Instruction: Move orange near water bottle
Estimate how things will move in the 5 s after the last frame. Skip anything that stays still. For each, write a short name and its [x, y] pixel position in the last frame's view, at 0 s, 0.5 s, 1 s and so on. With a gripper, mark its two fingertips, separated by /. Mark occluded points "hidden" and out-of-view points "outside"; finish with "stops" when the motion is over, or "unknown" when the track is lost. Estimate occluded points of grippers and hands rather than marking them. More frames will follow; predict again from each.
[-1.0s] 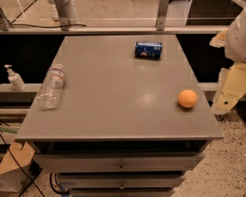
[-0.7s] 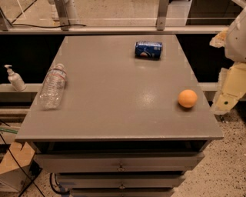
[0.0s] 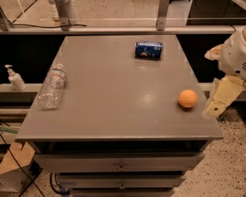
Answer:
orange: [188, 98] [188, 98] [188, 98] [188, 98] [187, 99] [186, 96] [181, 84] [181, 86] [170, 85] [140, 80] [112, 80]
white robot gripper with yellow fingers: [206, 56]/[205, 116] [202, 64]/[199, 117] [194, 71]/[191, 119] [189, 80]/[186, 120] [186, 87]/[183, 114] [182, 87]/[180, 104] [176, 75]/[176, 94] [177, 76]/[176, 95] [165, 75]/[164, 94] [136, 70]/[135, 88] [109, 69]/[108, 87]

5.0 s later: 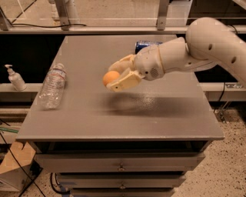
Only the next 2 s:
orange: [112, 80] [94, 84] [85, 86] [79, 87] [73, 88]
white robot gripper with yellow fingers: [109, 69]/[108, 87] [92, 74]/[90, 91] [84, 73]/[81, 95] [80, 70]/[76, 97] [77, 67]/[71, 100]

